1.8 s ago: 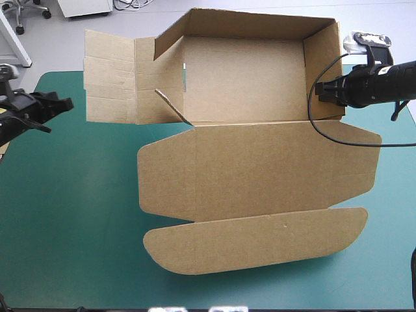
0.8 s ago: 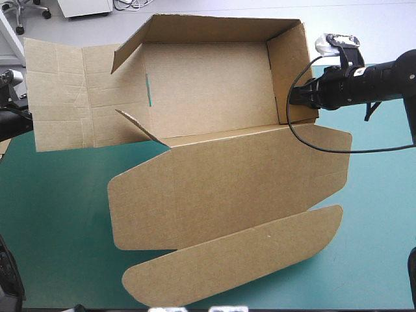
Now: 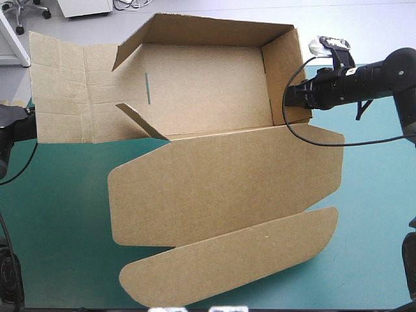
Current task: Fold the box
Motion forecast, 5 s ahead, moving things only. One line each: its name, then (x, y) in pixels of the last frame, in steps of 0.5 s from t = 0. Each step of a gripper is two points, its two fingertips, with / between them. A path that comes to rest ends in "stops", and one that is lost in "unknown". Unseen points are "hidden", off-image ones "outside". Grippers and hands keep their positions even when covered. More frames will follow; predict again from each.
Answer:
brown cardboard box: (207, 152) (212, 153) (224, 154) (224, 157) (224, 159) (226, 161) (228, 166) (221, 166) (219, 165) stops
left gripper: (91, 114)/(91, 118) (108, 111)/(108, 115) (130, 105)/(130, 109) (134, 105)/(134, 109) (137, 104)/(137, 108) (139, 101)/(139, 105) (133, 88)/(134, 93) (120, 90)/(121, 95) (37, 62)/(40, 68) (45, 85)/(48, 93) (74, 107)/(77, 114)
right gripper: (283, 99)/(291, 101) (283, 100)/(290, 102) (284, 102)/(291, 104) (282, 104)/(289, 106) (280, 106)/(287, 108) (280, 109)/(288, 110) (281, 114)/(288, 115) stops

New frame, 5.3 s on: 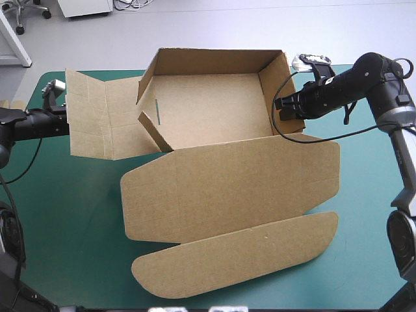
brown cardboard box: (216, 164) (224, 166) (226, 165) (228, 166) (230, 166) (230, 167) (218, 175) (213, 177) (212, 175) (211, 174) (202, 176)
left gripper: (98, 117)/(98, 121) (134, 111)/(134, 115) (141, 102)/(141, 106) (142, 97)/(142, 101) (150, 95)/(150, 100) (157, 94)/(158, 100) (158, 102)/(158, 108) (157, 108)/(157, 114) (155, 112)/(154, 118) (152, 117)/(152, 122) (146, 117)/(146, 123)
right gripper: (280, 115)/(287, 116) (280, 115)/(287, 116) (280, 115)/(287, 116) (281, 115)/(288, 116) (281, 115)/(288, 116) (281, 115)/(288, 117) (270, 121)/(277, 122) (264, 123)/(271, 124) (260, 122)/(267, 123) (255, 121)/(262, 122) (248, 123)/(255, 124)

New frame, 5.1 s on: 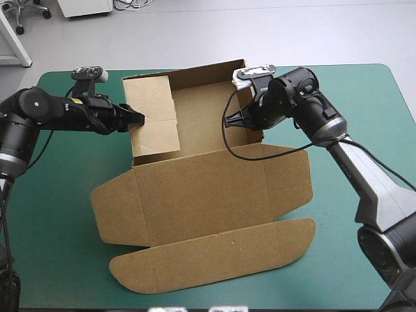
brown cardboard box: (200, 177) (207, 180) (204, 177) (200, 174) (191, 170) (195, 172) (194, 175) (191, 181) (192, 186) (198, 193) (204, 198)
left gripper: (144, 117)/(144, 123) (152, 125)/(151, 130) (147, 124)/(146, 129) (141, 123)/(139, 128) (132, 122)/(131, 127) (131, 123)/(130, 127) (131, 123)/(130, 128) (130, 127)/(129, 131) (131, 132)/(130, 136) (139, 136)/(137, 141) (147, 140)/(146, 144)
right gripper: (246, 124)/(253, 125) (246, 125)/(253, 126) (243, 122)/(250, 122) (238, 118)/(246, 118) (235, 116)/(242, 116) (237, 118)/(244, 118) (239, 122)/(246, 122) (238, 127)/(245, 127) (238, 131)/(245, 131) (243, 137)/(250, 137) (247, 142)/(254, 141)

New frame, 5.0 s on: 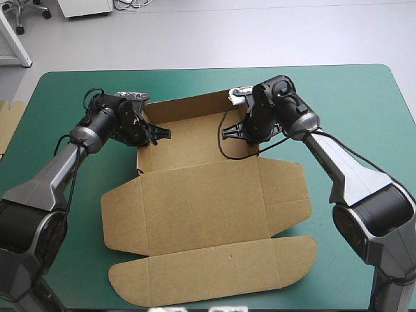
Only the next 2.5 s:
left gripper: (147, 140)/(146, 144) (148, 143)/(147, 148) (149, 144)/(147, 148) (151, 143)/(149, 147) (154, 139)/(152, 143) (152, 130)/(151, 134)
right gripper: (247, 142)/(254, 141) (246, 149)/(253, 148) (246, 150)/(252, 150) (239, 149)/(254, 147) (235, 140)/(257, 137) (233, 130)/(257, 128)

